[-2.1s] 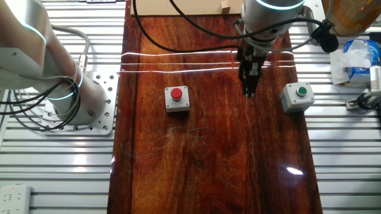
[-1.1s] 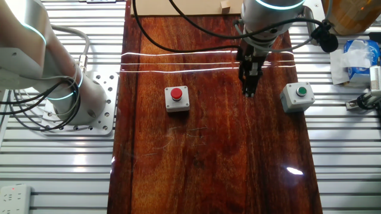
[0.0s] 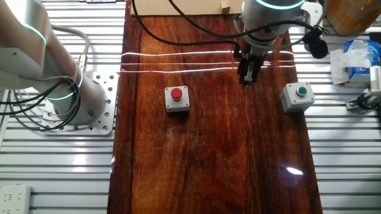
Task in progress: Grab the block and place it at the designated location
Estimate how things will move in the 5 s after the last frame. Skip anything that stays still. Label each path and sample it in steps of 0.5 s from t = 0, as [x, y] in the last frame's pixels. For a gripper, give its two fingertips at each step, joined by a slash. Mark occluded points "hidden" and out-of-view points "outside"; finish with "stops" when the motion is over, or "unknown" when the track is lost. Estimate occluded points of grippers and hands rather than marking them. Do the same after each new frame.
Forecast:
gripper: [244, 74]/[242, 85] [241, 78]/[241, 78] [234, 62]/[234, 62] [233, 60]/[233, 60] [246, 54]/[246, 54] [250, 53]/[250, 53] stops

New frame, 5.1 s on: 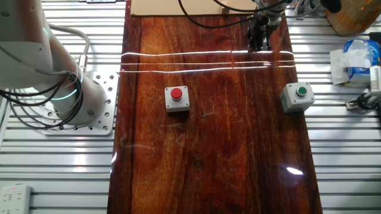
gripper: [250, 53]/[250, 53] [250, 53]/[250, 53] [240, 46]/[240, 46] [234, 23]/[234, 23] [226, 4]/[226, 4] outside [222, 2]/[222, 2] [221, 5]/[221, 5] [223, 5]/[223, 6] [225, 5]/[226, 10] [225, 1]/[228, 18]

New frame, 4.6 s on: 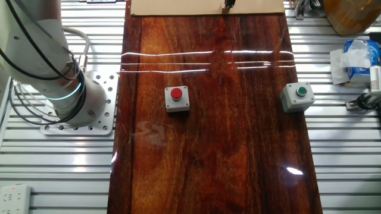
small wooden block: [225, 7] [225, 7] [225, 7] [225, 7] [225, 7] [224, 7] [220, 3] stops
gripper: [225, 4]/[227, 11] [225, 1]/[228, 20] [225, 1]/[229, 21] [226, 2]/[229, 19] [227, 8]/[228, 16] [226, 9]/[227, 15] [220, 1]/[221, 6] stops

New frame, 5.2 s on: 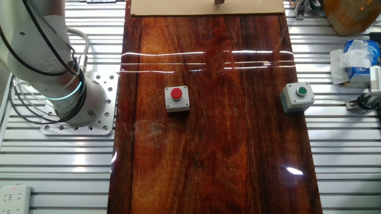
gripper: [220, 1]/[221, 6] [219, 1]/[221, 6] [219, 1]/[221, 6] [219, 1]/[222, 6] [219, 1]/[222, 6] [217, 3]/[219, 8] outside/[217, 4] outside/[208, 1] outside outside outside

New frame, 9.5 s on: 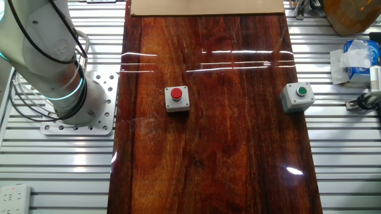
gripper: outside outside outside outside outside outside outside outside outside outside outside/[202, 2]

